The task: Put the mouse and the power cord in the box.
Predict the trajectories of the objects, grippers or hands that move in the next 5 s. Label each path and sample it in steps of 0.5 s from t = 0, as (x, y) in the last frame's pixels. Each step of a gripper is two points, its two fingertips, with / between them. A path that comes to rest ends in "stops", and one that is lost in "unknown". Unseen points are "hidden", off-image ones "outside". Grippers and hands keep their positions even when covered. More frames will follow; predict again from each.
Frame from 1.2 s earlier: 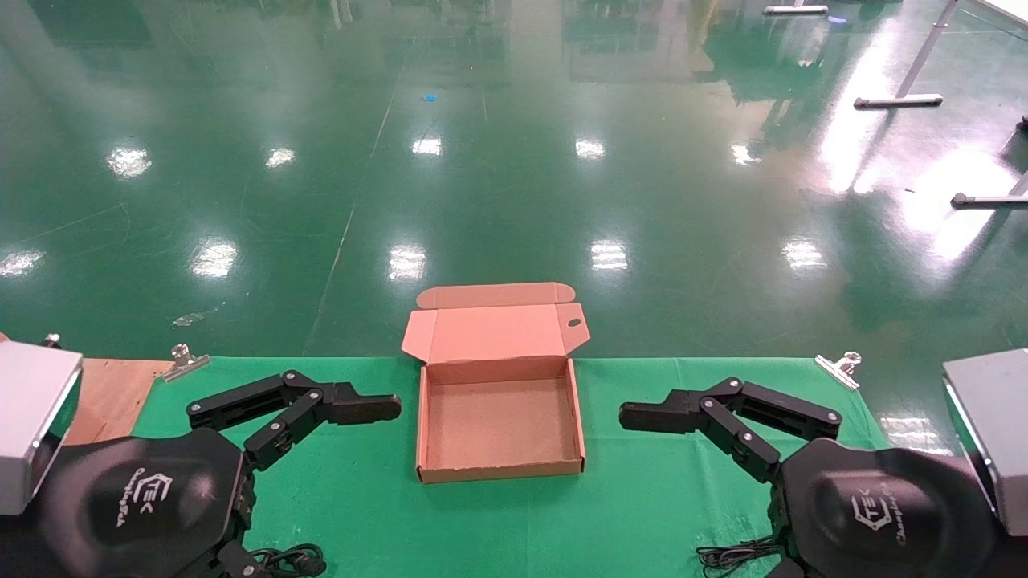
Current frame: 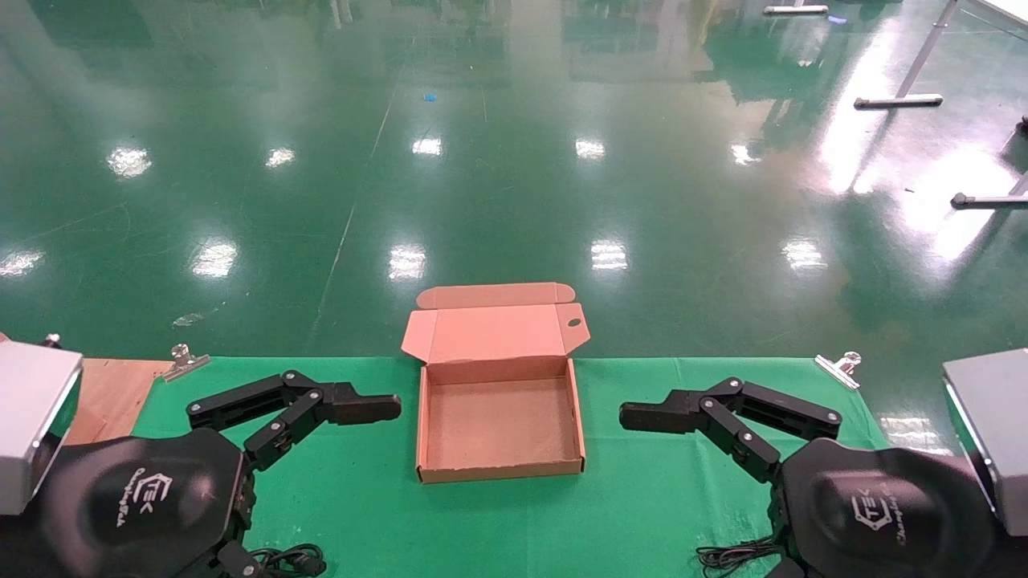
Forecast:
black bundled power cord: (260, 565) (260, 565) (260, 565) (260, 565) (260, 565) (260, 565) (259, 563) (256, 546) (287, 462) (366, 307) (425, 322)
black wired mouse: hidden hidden hidden (875, 560) (875, 560) (875, 560) (875, 560) (866, 553) (788, 493) (621, 370) (608, 371)
robot's left gripper: (395, 573)/(396, 432) outside/(376, 511) outside/(285, 523) outside/(260, 523) outside/(260, 522) outside/(257, 530) (252, 575)/(257, 543) (262, 558)/(266, 541) (287, 455)/(290, 440) (369, 312)/(371, 298) (445, 337)/(447, 324)
robot's right gripper: outside/(636, 478) outside/(690, 566) outside/(762, 522) outside/(740, 516) outside/(733, 515) outside/(736, 528) (751, 576)/(738, 549) (747, 555)/(743, 546) (708, 443)/(705, 436) (599, 312)/(597, 305) (587, 311)/(586, 304)

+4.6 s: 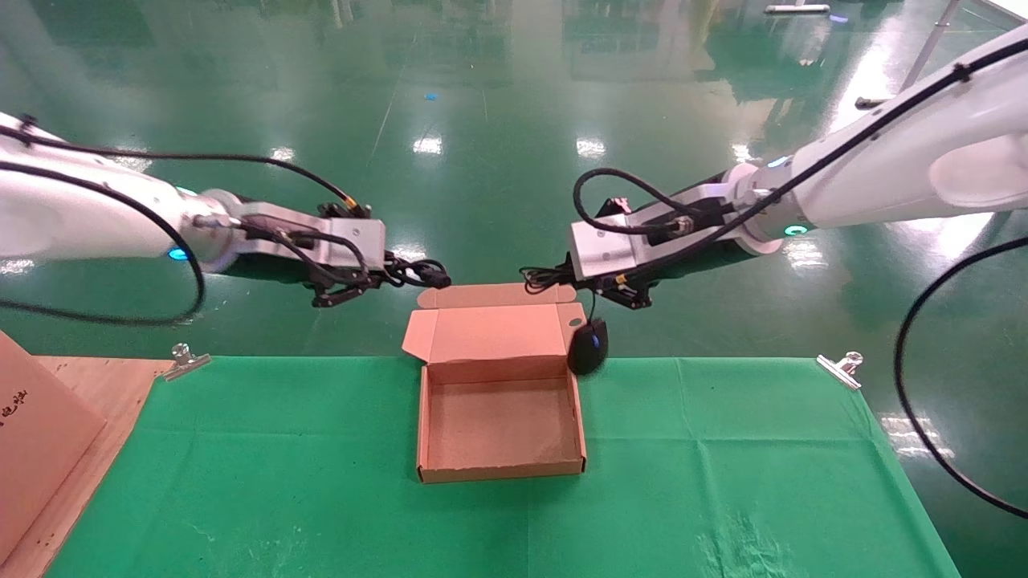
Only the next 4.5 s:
black bundled power cord: (382, 276) (436, 334) (489, 391) (511, 426) stops
black wired mouse: (588, 345) (613, 377) (639, 409) (633, 430) (545, 380) (544, 402) (552, 412) stops
robot's left gripper: (382, 303)/(384, 289) (464, 352)/(465, 339) (498, 401)/(498, 389) (491, 389)/(489, 371) (411, 366)/(403, 329) (338, 383)/(325, 327) (335, 387)/(321, 327) (345, 388)/(329, 327) (380, 391)/(358, 326) (404, 406)/(380, 331)
robot's right gripper: (585, 304)/(584, 297) (597, 319)/(595, 312) (638, 355)/(637, 348) (612, 360)/(610, 354) (545, 350)/(543, 343) (515, 372)/(513, 367) (505, 401)/(503, 395) (506, 419)/(502, 402) (499, 470)/(501, 422) (509, 494)/(524, 419)

